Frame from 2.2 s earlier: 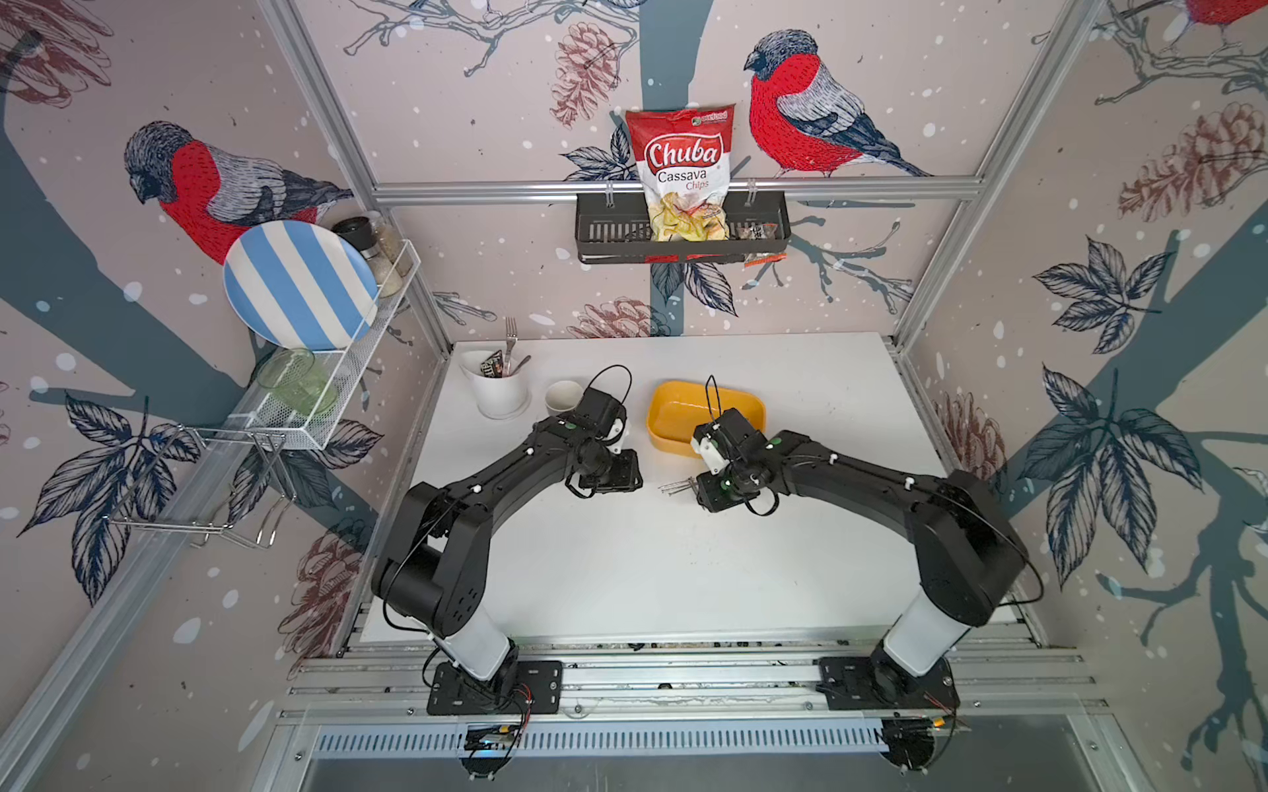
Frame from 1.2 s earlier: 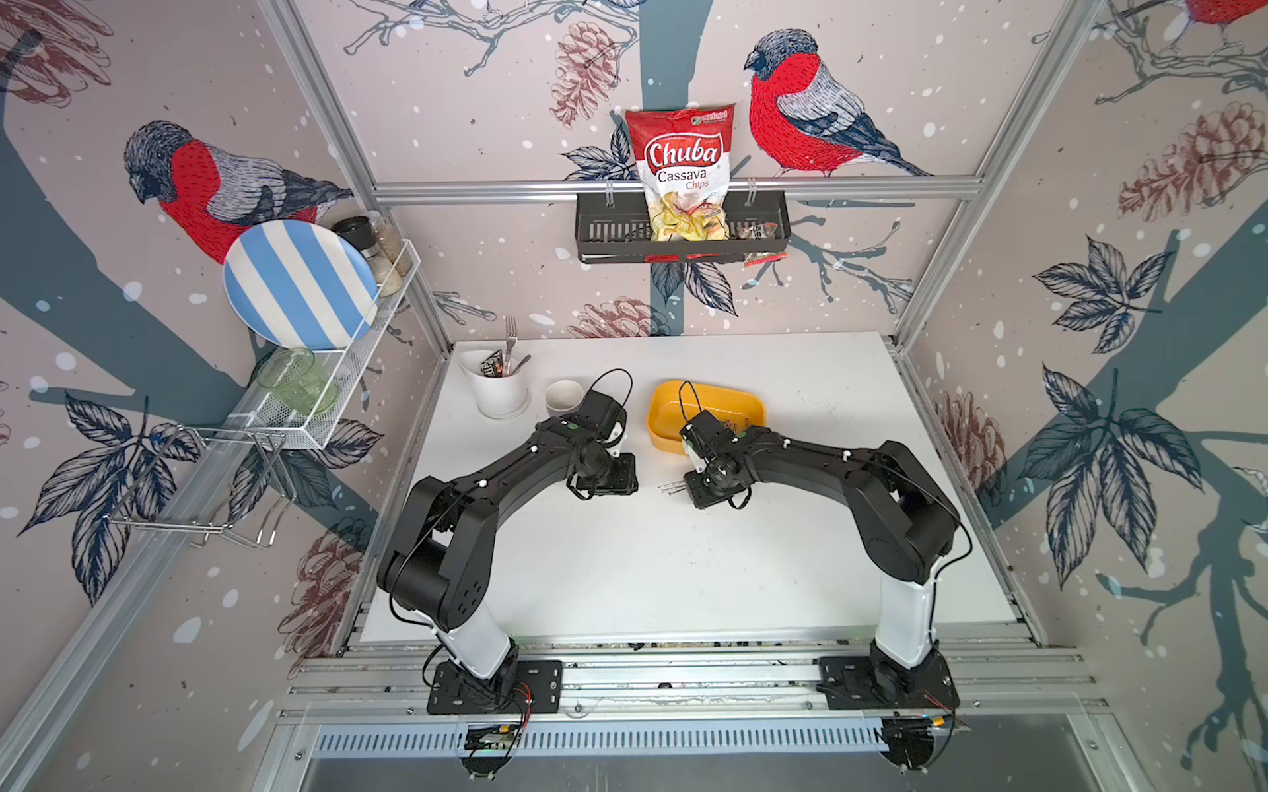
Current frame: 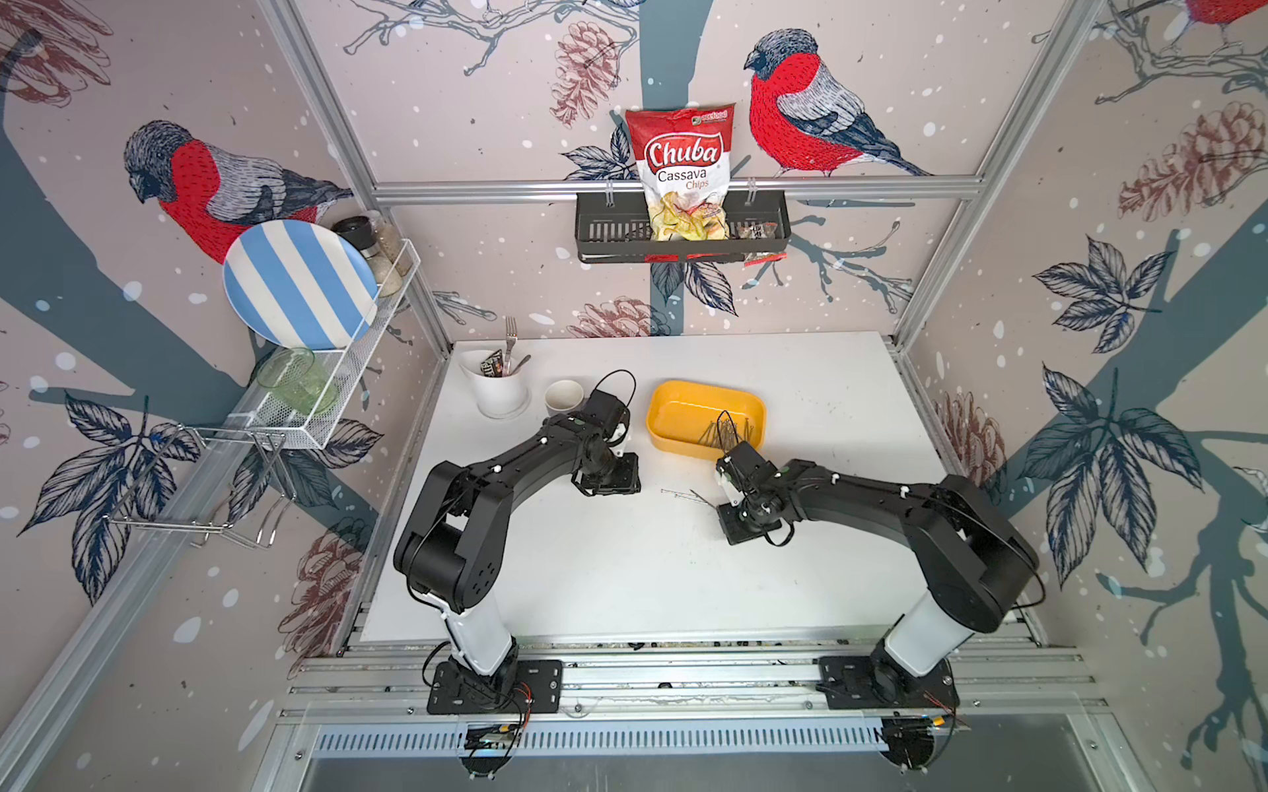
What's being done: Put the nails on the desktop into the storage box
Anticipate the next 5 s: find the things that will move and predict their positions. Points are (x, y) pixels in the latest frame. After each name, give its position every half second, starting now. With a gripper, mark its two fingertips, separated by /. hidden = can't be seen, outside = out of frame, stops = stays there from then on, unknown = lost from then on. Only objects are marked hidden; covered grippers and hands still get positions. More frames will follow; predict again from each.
right gripper: (729, 541)/(725, 533) (721, 531)/(715, 523) (727, 523)/(721, 515) (726, 532)/(720, 524) (724, 531)/(718, 523) (727, 533)/(721, 525) (726, 533)/(720, 525) (726, 530)/(720, 523) (747, 529)/(739, 523) (745, 530)/(737, 524) (739, 516)/(731, 513)

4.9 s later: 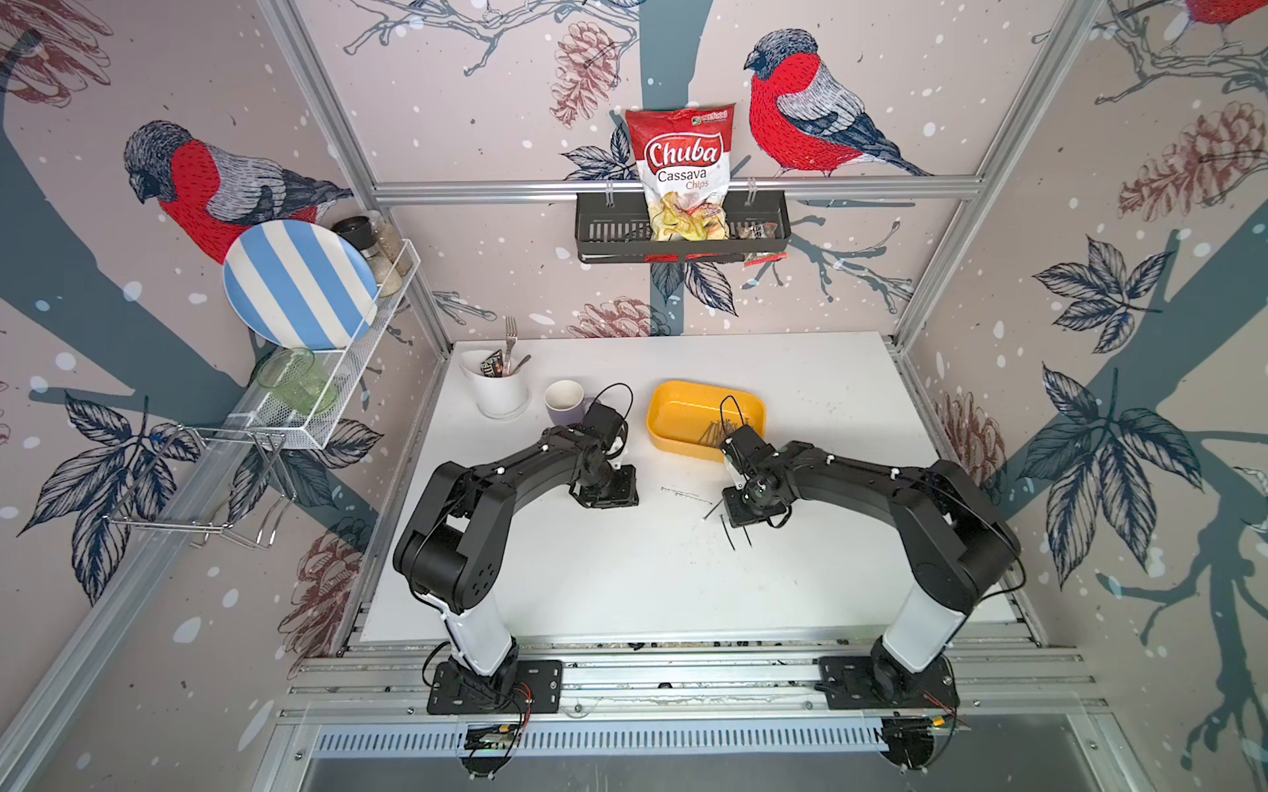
thin metal nail: (745, 531) (739, 481) (747, 420) (741, 430) (735, 438) (735, 438) hidden hidden (735, 438) (735, 438) hidden
left gripper: (636, 503)/(636, 495) (644, 479)/(644, 471) (652, 449)/(652, 442) (658, 453)/(658, 444) (665, 461)/(666, 452) (680, 481)/(682, 469) (676, 479)/(678, 469) (658, 482)/(659, 472) (656, 485)/(658, 477) (657, 479)/(659, 470) (666, 461)/(666, 451)
right gripper: (739, 527)/(731, 523) (737, 475)/(729, 473) (747, 408)/(739, 404) (739, 418)/(731, 412) (734, 431)/(724, 425) (737, 435)/(727, 429) (733, 484)/(723, 478) (727, 543)/(715, 537) (725, 550)/(715, 543) (723, 530)/(718, 525) (712, 482)/(708, 478)

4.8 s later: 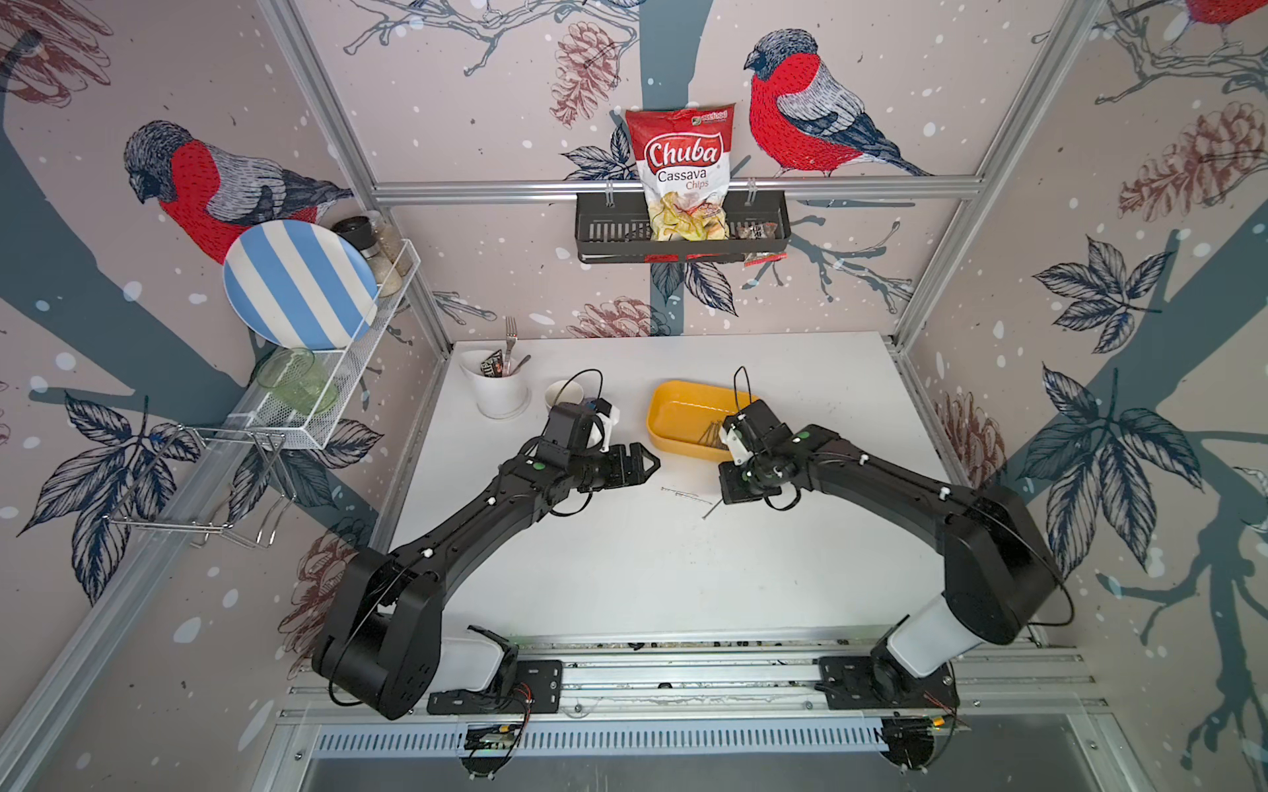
thin metal nail: hidden (688, 449) (669, 445) (667, 435) (668, 424) (700, 418) (715, 421) (719, 430) hidden hidden hidden
left gripper: (660, 469)/(660, 459) (676, 447)/(676, 440) (669, 439)/(669, 433) (669, 429)/(669, 424) (670, 418)/(670, 414) (702, 412)/(706, 408) (716, 414)/(722, 411) (717, 422)/(725, 418) (714, 456)/(724, 451) (711, 497)/(724, 489) (710, 519)/(724, 508)
right gripper: (727, 503)/(721, 499) (689, 451)/(688, 447) (671, 450)/(669, 446) (683, 439)/(682, 434) (701, 426)/(701, 420) (734, 429)/(734, 421) (746, 432)/(746, 424) (743, 437)/(743, 429) (747, 443)/(747, 435) (751, 449)/(751, 441) (753, 453)/(753, 445)

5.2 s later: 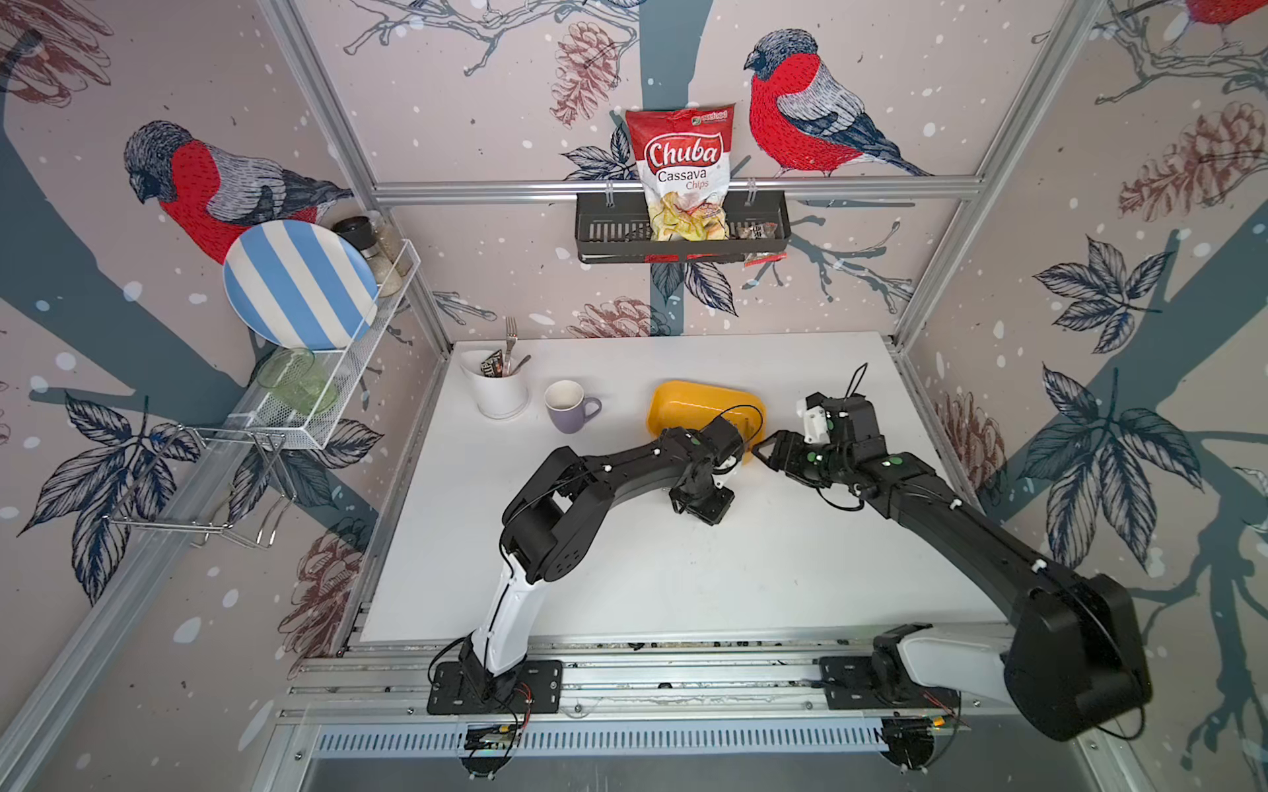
thin metal nail: hidden hidden hidden hidden hidden hidden (689, 436) (686, 423) (694, 411) (712, 411) (726, 427)
left gripper: (711, 523)/(725, 511) (715, 529)/(727, 517) (722, 537)/(730, 528) (710, 523)/(716, 516) (689, 484)/(694, 478) (681, 449)/(684, 443) (686, 439)/(688, 435) (686, 436)/(688, 430) (681, 426)/(681, 419) (671, 427)/(671, 419) (661, 440)/(661, 432)
right gripper: (753, 453)/(753, 445) (755, 449)/(755, 442) (758, 443)/(758, 433) (769, 428)/(769, 417) (759, 418)/(759, 407) (724, 415)/(724, 405) (697, 409)/(697, 401) (682, 412)/(682, 404) (692, 400)/(691, 394) (713, 401)/(710, 397) (730, 420)/(725, 416)

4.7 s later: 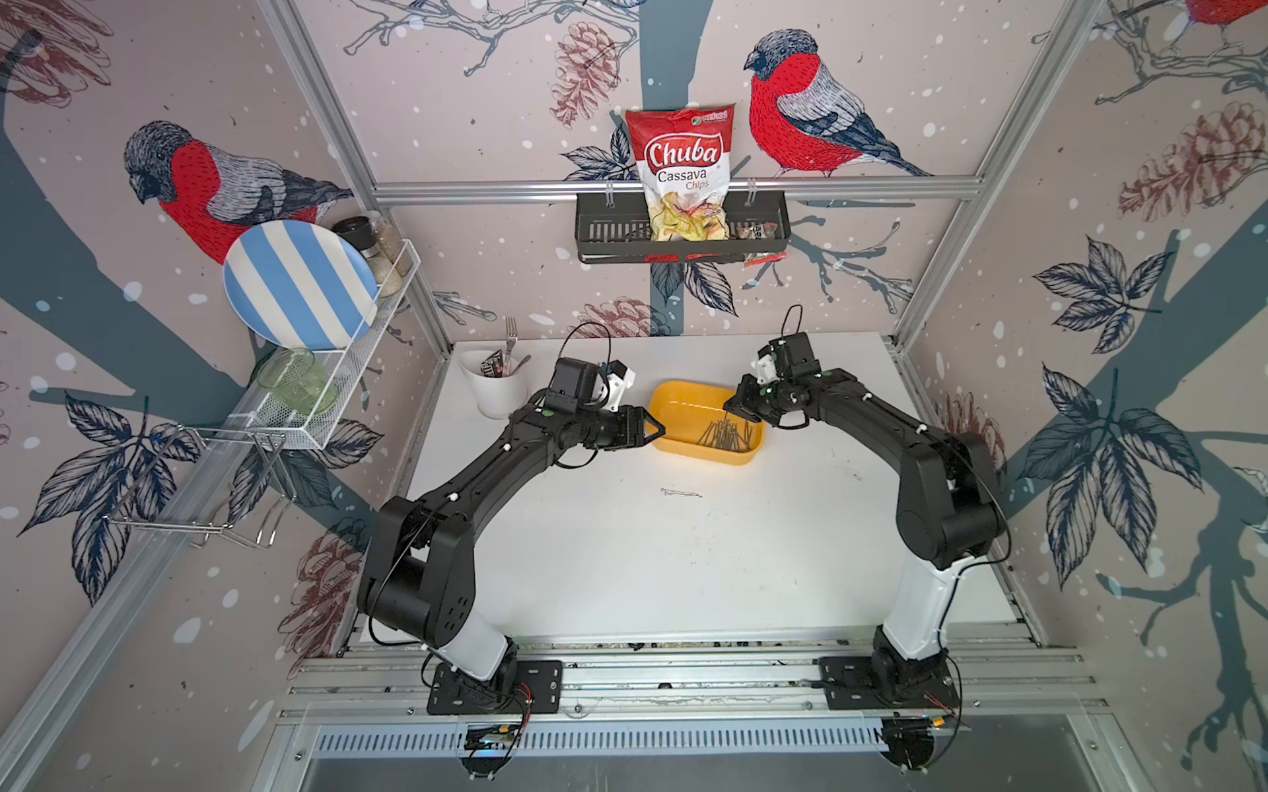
thin metal nail: (725, 418) (727, 433) (725, 435) (722, 431) hidden hidden hidden hidden hidden hidden (696, 491)
left gripper: (664, 434)/(664, 426) (660, 445)/(660, 437) (658, 453)/(658, 445) (656, 462)/(656, 454) (646, 477)/(647, 469) (636, 489)/(638, 481) stops
right gripper: (727, 410)/(723, 406) (733, 427)/(727, 423) (727, 431)/(722, 427) (717, 426)/(711, 421) (695, 453)/(689, 447) (685, 492)/(678, 486) (680, 502)/(673, 496) (671, 499)/(665, 493) (669, 496)/(663, 490) (678, 488)/(672, 482) (686, 489)/(680, 483)

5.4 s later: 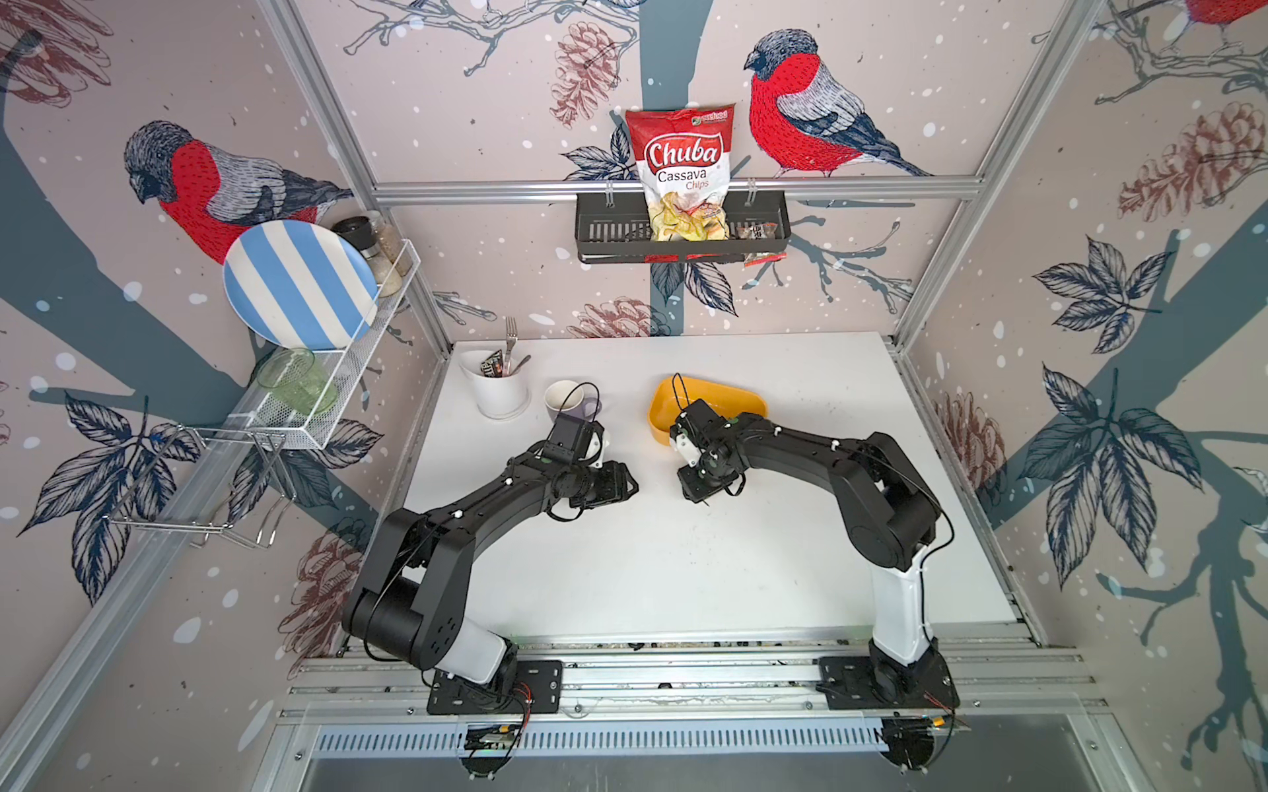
thin metal nail: (697, 495) hidden hidden (672, 505) (674, 507) hidden hidden hidden (706, 463) (745, 426) (743, 432)
right gripper: (691, 501)/(684, 495) (707, 507)/(699, 501) (684, 517)/(677, 511) (670, 498)/(663, 492) (668, 505)/(660, 499) (665, 513)/(659, 507) (666, 514)/(661, 509) (680, 493)/(674, 487) (701, 465)/(695, 460) (743, 420)/(737, 416) (741, 424)/(733, 418)

